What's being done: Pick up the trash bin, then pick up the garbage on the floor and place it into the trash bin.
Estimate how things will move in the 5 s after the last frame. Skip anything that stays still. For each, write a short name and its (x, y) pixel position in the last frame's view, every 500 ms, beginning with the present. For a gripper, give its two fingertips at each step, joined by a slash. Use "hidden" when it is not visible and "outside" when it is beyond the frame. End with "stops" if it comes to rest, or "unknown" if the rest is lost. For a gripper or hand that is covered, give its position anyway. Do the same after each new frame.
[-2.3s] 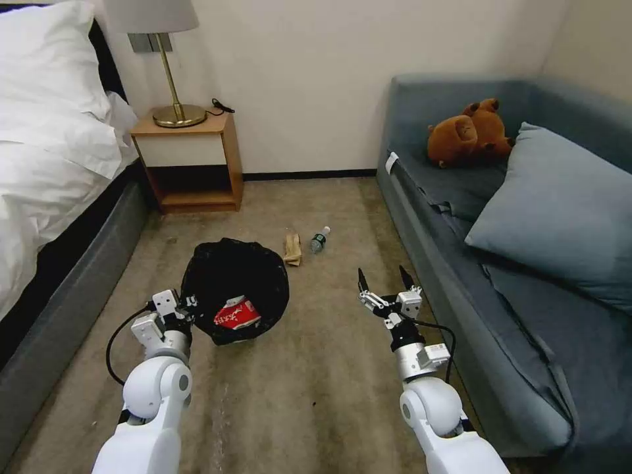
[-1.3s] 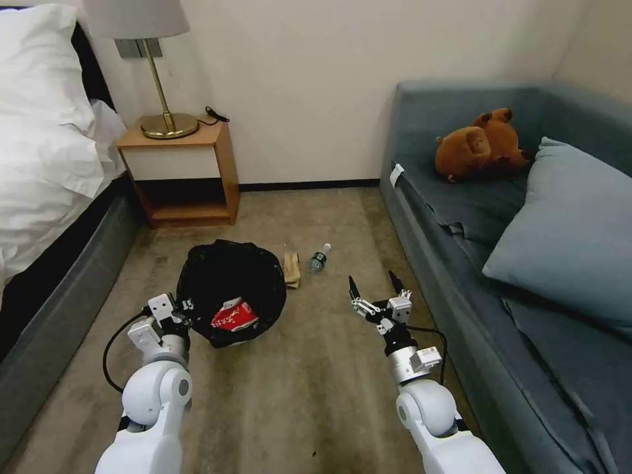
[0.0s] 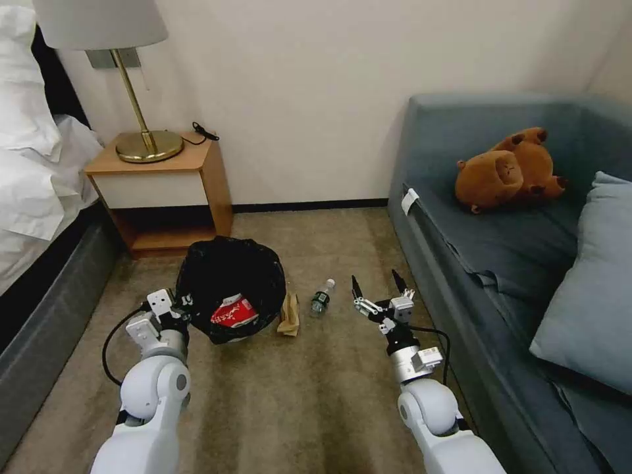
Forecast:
trash bin with black liner: (231, 290) (225, 294) (230, 294) (231, 295) (236, 303) (227, 309) (231, 296) (233, 296) (235, 299) stops
plastic bottle with green label: (322, 298) (322, 300) (323, 321) (324, 362) (324, 378) (324, 378) (324, 378) (324, 378) (324, 377) (320, 373) (318, 370)
crumpled brown paper bag: (288, 314) (288, 316) (287, 337) (284, 385) (282, 402) stops
robot's left gripper: (186, 292)/(187, 291) (179, 296)/(181, 296) (183, 296)/(184, 295) (182, 295)/(184, 294) (195, 303)/(197, 303) (177, 301)/(178, 300) (182, 295)/(183, 294) (185, 299)/(186, 299) (185, 303)/(186, 303) stops
robot's right gripper: (392, 273)/(353, 279) (383, 273)/(345, 281) (381, 275)/(343, 284) (376, 276)/(338, 287) (331, 291)/(299, 307) (308, 311)/(280, 330) (332, 323)/(305, 343) (342, 343)/(313, 354) (332, 365)/(300, 370) (340, 372)/(308, 375) (337, 365)/(307, 371)

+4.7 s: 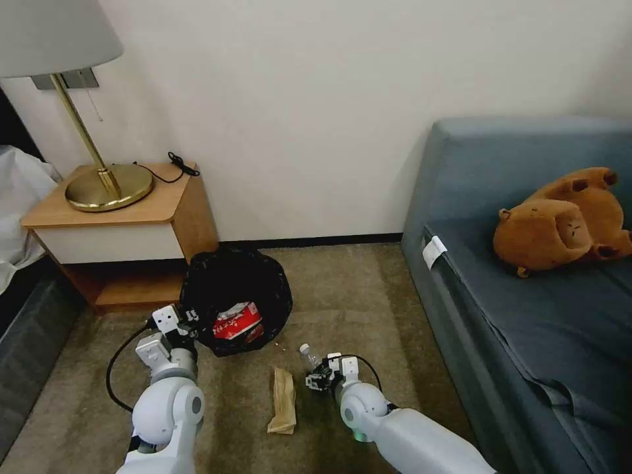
trash bin with black liner: (236, 301) (236, 301) (236, 300) (238, 301) (240, 302) (244, 305) (250, 306) (253, 307) (252, 306) (249, 304) (246, 303)
plastic bottle with green label: (318, 370) (318, 370) (321, 369) (329, 351) (341, 311) (339, 267) (294, 252) (261, 269) (255, 290) (257, 310) (257, 321)
robot's left gripper: (188, 305)/(189, 304) (187, 303)/(188, 303) (187, 303)/(189, 303) (189, 303)/(190, 303) (191, 304)/(192, 304) (200, 307)/(201, 307) (203, 311)/(204, 311) (210, 308)/(211, 308) (211, 308)/(212, 308) (208, 308)/(209, 308) (198, 304)/(199, 304)
robot's right gripper: (338, 370)/(307, 374) (338, 367)/(308, 375) (335, 370)/(316, 376) (328, 370)/(322, 372) (340, 332)/(333, 332) (345, 267)/(337, 268) (291, 241)/(282, 243) (257, 272)/(248, 275) (266, 277)/(239, 287) (289, 245)/(249, 255) (336, 270)/(301, 275)

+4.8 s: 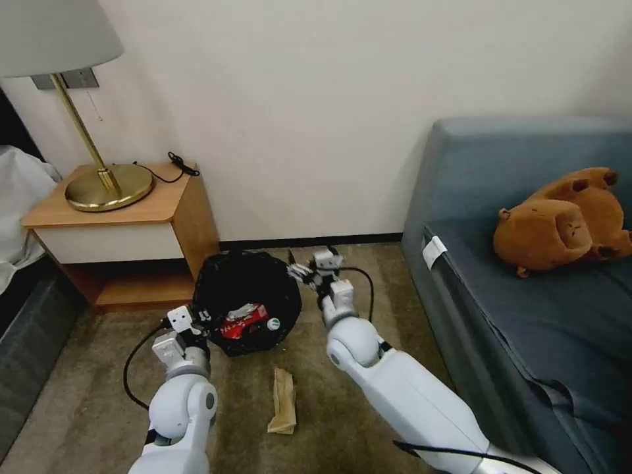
trash bin with black liner: (247, 303) (244, 302) (240, 300) (240, 300) (242, 301) (243, 303) (244, 303) (244, 303) (244, 303) (248, 310) (254, 316)
plastic bottle with green label: (259, 322) (255, 320) (251, 319) (251, 319) (252, 321) (253, 322) (254, 323) (254, 323) (255, 323) (259, 329) (264, 336)
crumpled brown paper bag: (282, 402) (282, 402) (282, 402) (283, 402) (283, 402) (283, 402) (291, 386) (304, 360) (317, 333) (305, 288) (284, 255)
robot's left gripper: (202, 306)/(203, 306) (195, 303)/(196, 302) (190, 300)/(192, 299) (196, 300)/(197, 300) (198, 306)/(199, 305) (198, 308)/(199, 307) (197, 307)/(198, 306) (196, 306)/(197, 306) (196, 306)/(197, 305) (206, 316)/(207, 315) (208, 321)/(209, 320)
robot's right gripper: (323, 243)/(286, 250) (341, 297)/(307, 300) (327, 331)/(294, 335) (321, 357)/(287, 361) (311, 378)/(277, 384) (305, 391)/(272, 398) (301, 393)/(285, 396) (300, 387)/(300, 387) (316, 341)/(316, 341) (330, 264)/(330, 264) (276, 253)/(276, 253)

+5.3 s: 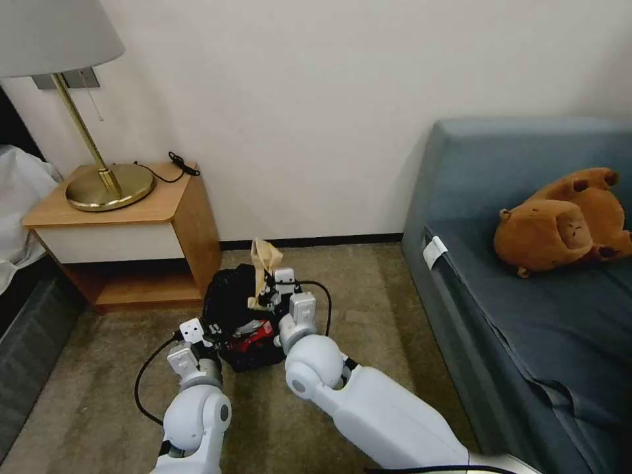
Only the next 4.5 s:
trash bin with black liner: (256, 317) (263, 315) (264, 314) (243, 314) (223, 313) (206, 316) (194, 323) (182, 330) (175, 334) (175, 334)
plastic bottle with green label: (267, 338) hidden (274, 335) (256, 333) (239, 332) (228, 331) hidden hidden hidden hidden
crumpled brown paper bag: (265, 275) (268, 300) (278, 322) (262, 320) (246, 317) (232, 317) (221, 319) (209, 322) (202, 323) (202, 323)
robot's left gripper: (210, 320)/(211, 319) (218, 318)/(219, 317) (221, 315)/(222, 315) (211, 315)/(212, 315) (184, 318)/(185, 317) (157, 329)/(158, 328) (146, 337)/(148, 336) (133, 342)/(155, 325) (111, 351)/(152, 322) (166, 279)/(208, 272)
robot's right gripper: (266, 274)/(266, 274) (276, 287)/(259, 290) (296, 278)/(258, 283) (356, 252)/(317, 247) (421, 261)/(382, 249) (440, 279)/(401, 267) (440, 286)/(400, 273) (439, 286)/(399, 274) (435, 281)/(394, 271) (461, 249)/(415, 244)

